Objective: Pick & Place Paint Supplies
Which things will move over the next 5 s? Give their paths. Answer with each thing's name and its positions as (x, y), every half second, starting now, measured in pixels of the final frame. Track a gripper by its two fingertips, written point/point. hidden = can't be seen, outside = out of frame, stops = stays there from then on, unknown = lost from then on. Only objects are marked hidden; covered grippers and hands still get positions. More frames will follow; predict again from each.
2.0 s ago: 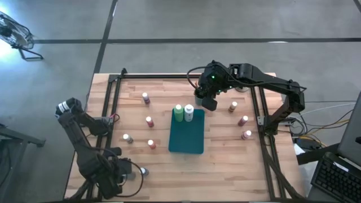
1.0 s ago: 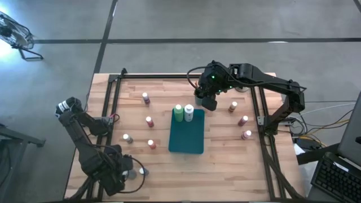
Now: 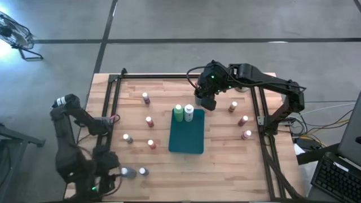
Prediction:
large grey paint bottle: (129, 173) (128, 173) (128, 173) (128, 172) (129, 171) (129, 169) (130, 166) stops
robot's left gripper: (118, 163)/(121, 175) (115, 176)/(118, 187) (118, 171)/(121, 181) (114, 172)/(118, 182) (122, 168)/(125, 178) (127, 164)/(130, 175) (130, 159)/(134, 172) (133, 158)/(135, 170) (134, 161)/(135, 168) stops
robot's right gripper: (199, 95)/(200, 90) (195, 98)/(196, 93) (195, 99)/(196, 92) (195, 99)/(196, 92) (195, 98)/(196, 92) (195, 99)/(196, 92) (195, 98)/(196, 93) (195, 98)/(196, 93) (192, 96)/(193, 93) (174, 125)/(173, 121) (160, 147)/(156, 140)

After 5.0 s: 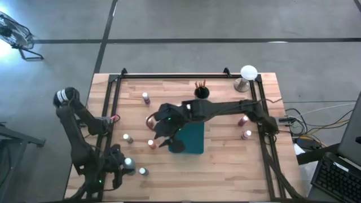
large grey paint bottle: (130, 166) (129, 158) (135, 149) (141, 145) (144, 143) (145, 143) (145, 143) (147, 142) (156, 135) (170, 126) (184, 116)
small red paint bottle: (152, 144) (152, 144) hidden hidden hidden hidden hidden hidden hidden hidden (163, 138)
robot's left gripper: (133, 163)/(134, 170) (130, 155)/(131, 162) (135, 146)/(136, 153) (140, 142)/(140, 149) (142, 143)/(142, 150) (143, 143)/(143, 149) (144, 143)/(143, 150) (144, 140)/(145, 151) (138, 134)/(141, 148) (138, 131)/(141, 146) (140, 125)/(144, 139)
robot's right gripper: (160, 147)/(156, 140) (148, 147)/(146, 139) (144, 150)/(141, 142) (144, 148)/(142, 140) (145, 147)/(143, 141) (144, 146)/(142, 139) (144, 145)/(143, 141) (146, 145)/(145, 141) (162, 138)/(161, 133) (190, 116)/(190, 111) (198, 121)/(198, 116)

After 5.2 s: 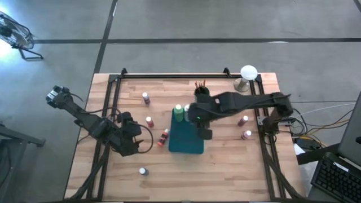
large grey paint bottle: (189, 113) (199, 116) (197, 115) (197, 114) stops
robot's left gripper: (140, 125)/(143, 139) (141, 121)/(145, 136) (141, 120)/(145, 134) (141, 120)/(145, 134) (141, 120)/(145, 135) (140, 123)/(144, 137) (140, 123)/(144, 137) (145, 126)/(150, 140) (157, 132)/(163, 144) stops
robot's right gripper: (196, 122)/(196, 118) (199, 122)/(199, 118) (198, 117)/(198, 113) (198, 112)/(198, 109) (197, 112)/(198, 108) (197, 112)/(198, 106) (197, 109)/(198, 102) (206, 103)/(206, 97) (210, 99)/(211, 94) stops

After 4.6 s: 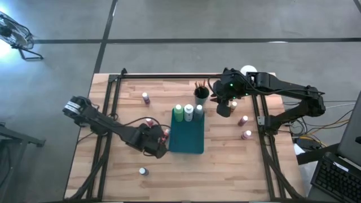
small red paint bottle: (164, 138) (164, 138) hidden hidden hidden hidden (157, 136) (162, 136) (169, 137) (173, 139) (175, 138)
robot's left gripper: (155, 134)/(164, 144) (155, 134)/(164, 144) (157, 134)/(166, 143) (159, 135)/(168, 143) (160, 136)/(166, 143) (159, 137)/(162, 140) (153, 136)/(156, 139) (156, 134)/(159, 139) (166, 136)/(168, 142) (171, 137)/(173, 143) (172, 136)/(173, 142)
robot's right gripper: (211, 100)/(211, 97) (210, 101)/(211, 97) (210, 101)/(211, 96) (211, 100)/(211, 98) (211, 99)/(211, 98) (210, 101)/(211, 98) (209, 101)/(209, 98) (196, 111)/(196, 110) (185, 133)/(183, 129) (180, 137)/(177, 130) (181, 139)/(178, 131)

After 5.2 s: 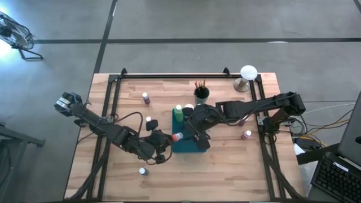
small red paint bottle: (175, 138) (177, 137) (179, 137) (179, 137) (180, 136) (180, 137) (180, 137) (182, 135) (186, 132) (191, 128) (196, 129)
robot's left gripper: (172, 135)/(174, 141) (174, 134)/(176, 140) (176, 134)/(177, 140) (176, 135)/(178, 140) (177, 134)/(178, 140) (176, 135)/(177, 141) (176, 135)/(177, 141) (176, 135)/(177, 141) (176, 134)/(177, 143) (166, 125)/(171, 137) (153, 111)/(161, 121)
robot's right gripper: (182, 141)/(179, 134) (182, 142)/(179, 134) (181, 140)/(179, 135) (181, 140)/(179, 135) (182, 139)/(180, 132) (183, 140)/(181, 134) (182, 141)/(180, 134) (182, 139)/(180, 135) (184, 137)/(182, 133) (192, 128)/(192, 124) (200, 129)/(202, 126)

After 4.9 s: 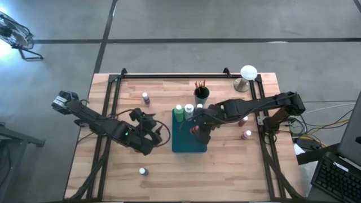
small red paint bottle: (196, 129) hidden hidden hidden hidden hidden hidden hidden hidden (197, 121) (197, 121)
robot's left gripper: (155, 114)/(163, 124) (149, 110)/(158, 118) (149, 109)/(157, 118) stops
robot's right gripper: (198, 130)/(200, 126) (197, 124)/(199, 121) (197, 124)/(200, 122) (198, 122)/(201, 120) (198, 122)/(202, 120) (198, 121)/(201, 120) (198, 123)/(201, 121) (197, 123)/(201, 120) (197, 123)/(201, 120) (211, 117)/(216, 112) (217, 107)/(221, 103)

